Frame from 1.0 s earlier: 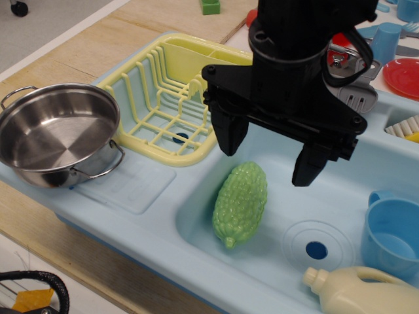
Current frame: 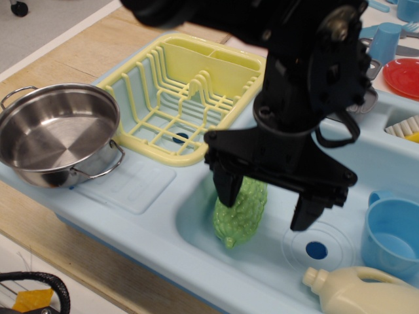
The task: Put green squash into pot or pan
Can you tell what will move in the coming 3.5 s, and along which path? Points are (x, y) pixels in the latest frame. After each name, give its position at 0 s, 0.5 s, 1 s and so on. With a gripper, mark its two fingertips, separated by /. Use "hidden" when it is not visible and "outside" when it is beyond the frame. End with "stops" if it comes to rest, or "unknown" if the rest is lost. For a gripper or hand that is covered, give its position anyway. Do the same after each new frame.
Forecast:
green bumpy squash: (240, 203) (260, 208) (268, 206) (261, 184) (251, 121) (130, 84) (55, 104) (57, 136)
black robot gripper: (228, 206)/(297, 230) (228, 226)/(295, 243) (236, 233)/(295, 245) (222, 212)/(282, 226) (202, 151)/(270, 167) (90, 124)/(164, 131) (22, 144)/(94, 145) (17, 154)/(94, 153)

